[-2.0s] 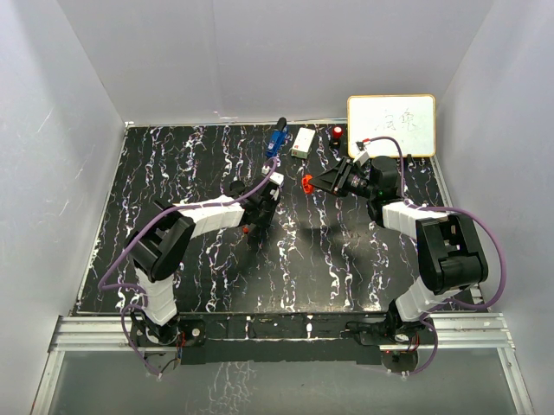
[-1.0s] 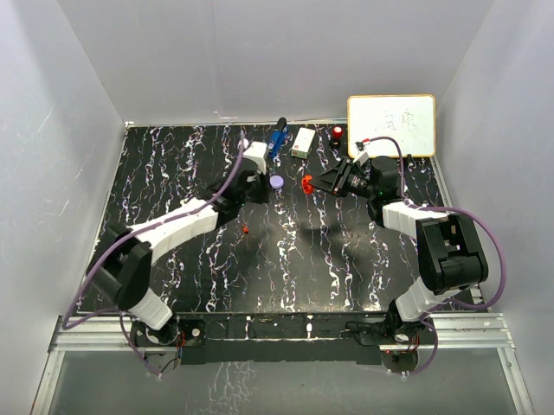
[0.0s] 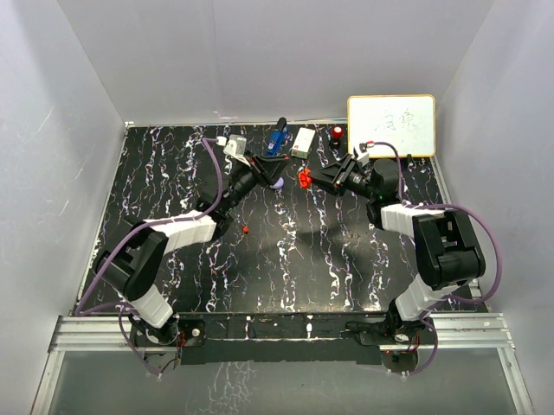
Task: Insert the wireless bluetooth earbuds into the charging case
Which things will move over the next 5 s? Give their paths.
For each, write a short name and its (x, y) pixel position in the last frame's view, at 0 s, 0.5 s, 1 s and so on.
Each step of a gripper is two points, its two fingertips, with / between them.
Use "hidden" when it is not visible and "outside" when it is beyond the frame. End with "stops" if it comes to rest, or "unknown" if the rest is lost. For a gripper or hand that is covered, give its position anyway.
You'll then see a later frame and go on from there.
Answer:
red charging case: (305, 177) (305, 173) (306, 169) (306, 169) (306, 169) (306, 169) (306, 169) (307, 168) (306, 166) (305, 168) (304, 171)
red earbud: (287, 157) (294, 162) (301, 166) (303, 165) (304, 165) (304, 165) (304, 165) (305, 165) (304, 167) (303, 170) (303, 174)
robot's left gripper: (288, 158)/(289, 159) (295, 162)/(296, 163) (303, 167)/(304, 169) (305, 163)/(306, 165) (305, 164)/(307, 166) (306, 164)/(307, 166) (306, 164)/(307, 165) (307, 165)/(308, 167) (304, 163)/(311, 173) (287, 148)/(299, 160) (270, 157)/(286, 161)

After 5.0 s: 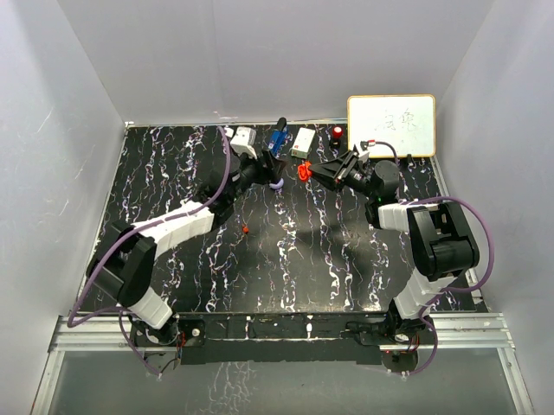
robot's left gripper: (269, 158)/(285, 161) (245, 202)/(263, 201) (242, 229)/(259, 227) (243, 236)/(260, 234) (243, 235)/(261, 234) (246, 232)/(263, 231) (250, 229)/(266, 227) (247, 231)/(264, 230) (241, 230)/(259, 230) (243, 219)/(261, 220) (254, 216)/(271, 218)

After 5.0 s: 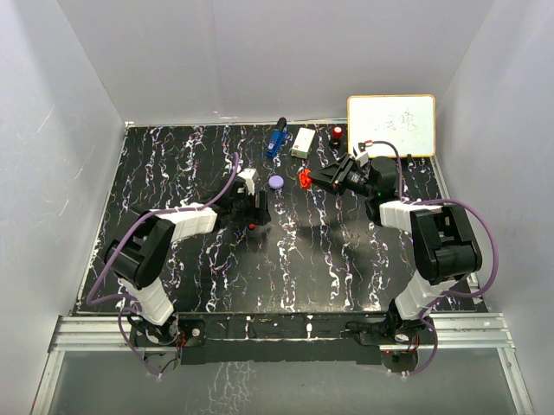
red earbud: (252, 227) (251, 227) hidden hidden hidden hidden hidden hidden hidden (288, 151) (291, 156)
robot's left gripper: (254, 216)/(271, 218) (251, 221)/(268, 223) (250, 227)/(268, 228) (243, 225)/(261, 227) (244, 224)/(259, 226) (248, 223)/(256, 224) (250, 223)/(254, 224) (253, 217)/(255, 217) (275, 162)/(278, 163) (286, 152)/(288, 153) (294, 155)/(296, 156)

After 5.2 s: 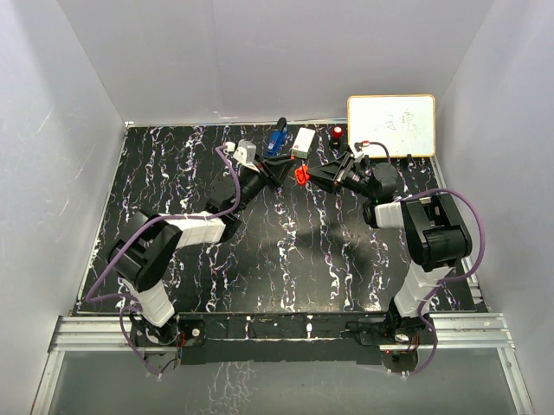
red earbud: (293, 157) (297, 164) (299, 167) (300, 167) (300, 168) (301, 169) (302, 171) (300, 170) stops
robot's left gripper: (294, 157)/(296, 159) (299, 164)/(301, 165) (301, 166)/(303, 168) (301, 166)/(303, 168) (301, 168)/(303, 170) (301, 169)/(303, 170) (296, 164)/(305, 171) (266, 145)/(283, 152) (268, 173)/(293, 186) (281, 176)/(305, 194) (284, 172)/(309, 189)

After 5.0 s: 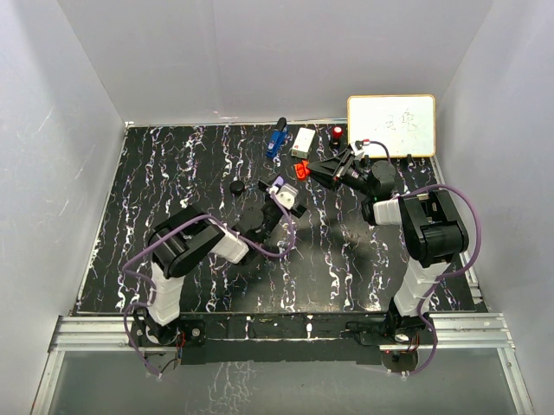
red charging case: (301, 169) (302, 172) (303, 174) (303, 176) (304, 176) (304, 175) (304, 175) (304, 175) (305, 179) (308, 183) (306, 184)
robot's left gripper: (285, 172)/(309, 189) (289, 161)/(315, 177) (284, 162)/(309, 177) (273, 163)/(299, 178) (281, 172)/(306, 190) (289, 165)/(314, 182) (283, 163)/(309, 179) (278, 162)/(304, 178) (248, 163)/(278, 173) (243, 158)/(274, 161) (231, 167)/(259, 164)
robot's right gripper: (307, 167)/(306, 169) (307, 170)/(306, 172) (307, 172)/(307, 174) (308, 174)/(307, 176) (308, 174)/(307, 176) (308, 173)/(308, 176) (308, 173)/(308, 175) (308, 175)/(308, 177) (311, 178)/(311, 180) (315, 180)/(316, 181) (309, 181)/(311, 183)

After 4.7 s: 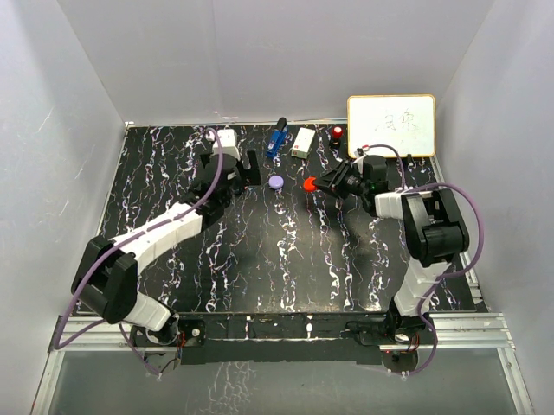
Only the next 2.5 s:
robot's left gripper: (229, 166)/(258, 165) (229, 171)/(256, 167) (228, 176)/(253, 170) (220, 175)/(246, 168) (158, 169)/(185, 153) (136, 198)/(159, 177)
robot's right gripper: (313, 182)/(315, 184) (307, 181)/(309, 183) (311, 181)/(313, 182) (329, 175)/(343, 189) (351, 162)/(368, 176) (356, 165)/(373, 178)

